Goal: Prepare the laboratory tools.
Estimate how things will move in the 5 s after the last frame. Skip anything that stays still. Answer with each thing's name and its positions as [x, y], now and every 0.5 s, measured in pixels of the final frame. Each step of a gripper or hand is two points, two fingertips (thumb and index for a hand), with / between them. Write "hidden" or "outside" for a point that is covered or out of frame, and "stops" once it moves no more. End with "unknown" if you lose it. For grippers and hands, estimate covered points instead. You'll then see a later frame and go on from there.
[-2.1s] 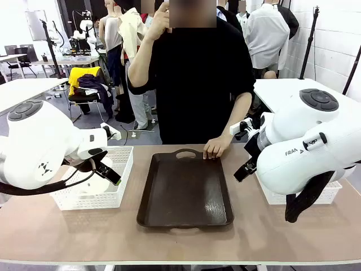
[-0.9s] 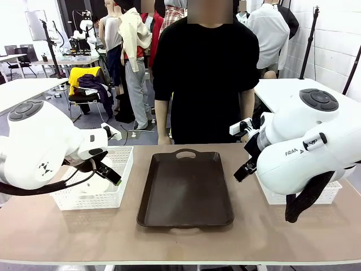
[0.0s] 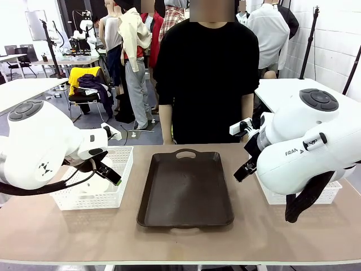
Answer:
hand on the right: [240, 143]/[243, 151] [240, 143]/[243, 151] [239, 143]/[242, 150] [237, 142]/[239, 150] [235, 142]/[238, 149] [235, 142]/[238, 149] [238, 142]/[241, 149] [242, 143]/[245, 150] [244, 144]/[247, 150] [250, 134]/[255, 139] [264, 119]/[271, 127]
robot's left gripper: [119, 183]/[101, 172] [119, 182]/[102, 171] [116, 158]/[98, 151] [98, 145]/[85, 148] [88, 139]/[84, 154] [75, 140]/[80, 160] [70, 138]/[76, 159] stops
robot's right gripper: [257, 166]/[238, 179] [257, 165]/[238, 178] [265, 145]/[244, 156] [277, 136]/[255, 138] [294, 145]/[279, 138] [294, 155]/[283, 145] [296, 160]/[285, 149] [302, 148]/[298, 133] [301, 145]/[296, 127] [306, 151]/[298, 132] [306, 151]/[299, 132]

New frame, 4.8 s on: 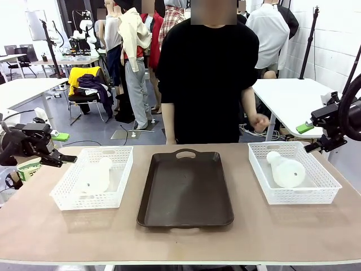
hand on the right: [260, 121]/[267, 124] [270, 117]/[277, 132] [266, 117]/[273, 135] [265, 115]/[271, 134] [266, 113]/[271, 130] [265, 113]/[272, 127] [265, 113]/[273, 124] [264, 113]/[271, 124] [264, 117]/[268, 131] [256, 126]/[259, 139] [243, 139]/[246, 147]
robot's right gripper: [306, 151]/[298, 132] [306, 151]/[299, 132] [306, 151]/[299, 132] [306, 151]/[299, 132] [308, 149]/[300, 131] [318, 127]/[295, 119] [301, 137]/[277, 138] [294, 144]/[271, 145] [289, 152]/[267, 153] [285, 160]/[264, 160] [287, 162]/[266, 162]

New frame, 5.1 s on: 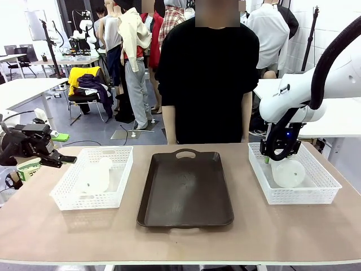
translucent white conical flask: [286, 171] [288, 171] [288, 171] [288, 171] [288, 171] [288, 171] [295, 158] [303, 154] [303, 155] [299, 151] [294, 148]
hand on the left: [178, 148]/[174, 156] [178, 148]/[174, 156] [178, 148]/[174, 156] [178, 147]/[174, 155] [177, 147]/[173, 155] [177, 147]/[172, 155] [175, 147]/[171, 155] [179, 143]/[175, 151] [193, 119]/[194, 129] [189, 122]/[187, 131] [185, 124]/[180, 134]
robot's right gripper: [286, 163]/[267, 163] [283, 165]/[271, 165] [284, 165]/[272, 165] [284, 165]/[272, 165] [284, 165]/[272, 165] [284, 165]/[272, 165] [289, 152]/[277, 151] [297, 145]/[283, 145] stops

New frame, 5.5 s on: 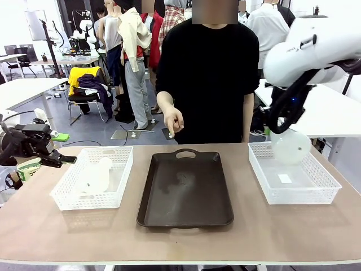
translucent white conical flask: [289, 144] [241, 136] [214, 148] [209, 155] stops
hand on the left: [182, 126]/[173, 137] [175, 129]/[168, 136] [160, 110]/[152, 93] [165, 98]/[152, 72] [164, 100]/[151, 75] [163, 105]/[152, 79] [157, 118]/[151, 93] [145, 125]/[130, 124] [149, 128]/[134, 129] [155, 132]/[134, 126] [148, 117]/[146, 142]
robot's right gripper: [281, 133]/[267, 134] [235, 127]/[222, 128] [209, 142]/[197, 143] [206, 148]/[194, 149] stops

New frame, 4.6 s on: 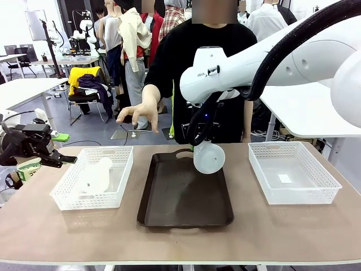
translucent white conical flask: [208, 155] [208, 155] [202, 147] [195, 139] [189, 132] [187, 129] [185, 131] [181, 136] [176, 138] [180, 146] [179, 152]
hand on the left: [157, 133]/[134, 125] [146, 113]/[149, 146] [154, 123]/[155, 148] [162, 134]/[161, 150] [170, 145]/[166, 152] [172, 146]/[168, 154] [173, 146]/[169, 154] stops
robot's right gripper: [205, 148]/[193, 149] [205, 148]/[193, 149] [205, 148]/[193, 149] [201, 132]/[190, 134] [177, 119]/[169, 121] [174, 116]/[169, 119] [172, 117]/[167, 121] [166, 123]/[164, 129] [165, 118]/[164, 125] [172, 127]/[171, 133] [170, 134]/[169, 140]

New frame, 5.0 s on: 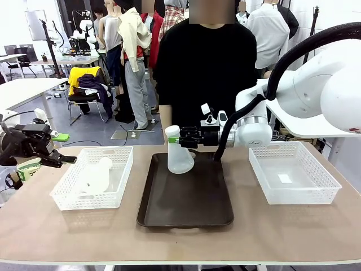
hand on the left: [175, 148]/[171, 156] [175, 148]/[171, 156] [175, 148]/[171, 156] [175, 148]/[171, 156] [175, 148]/[171, 156] [175, 148]/[171, 156] [175, 148]/[171, 156] [173, 147]/[169, 155] [169, 145]/[165, 153] [128, 141]/[123, 142] [103, 121]/[91, 126]
robot's right gripper: [170, 134]/[169, 140] [171, 135]/[170, 140] [175, 135]/[173, 143] [182, 136]/[179, 143] [182, 136]/[180, 143] [182, 136]/[179, 143] [194, 132]/[191, 139] [235, 124]/[226, 132] [263, 111]/[249, 117] stops

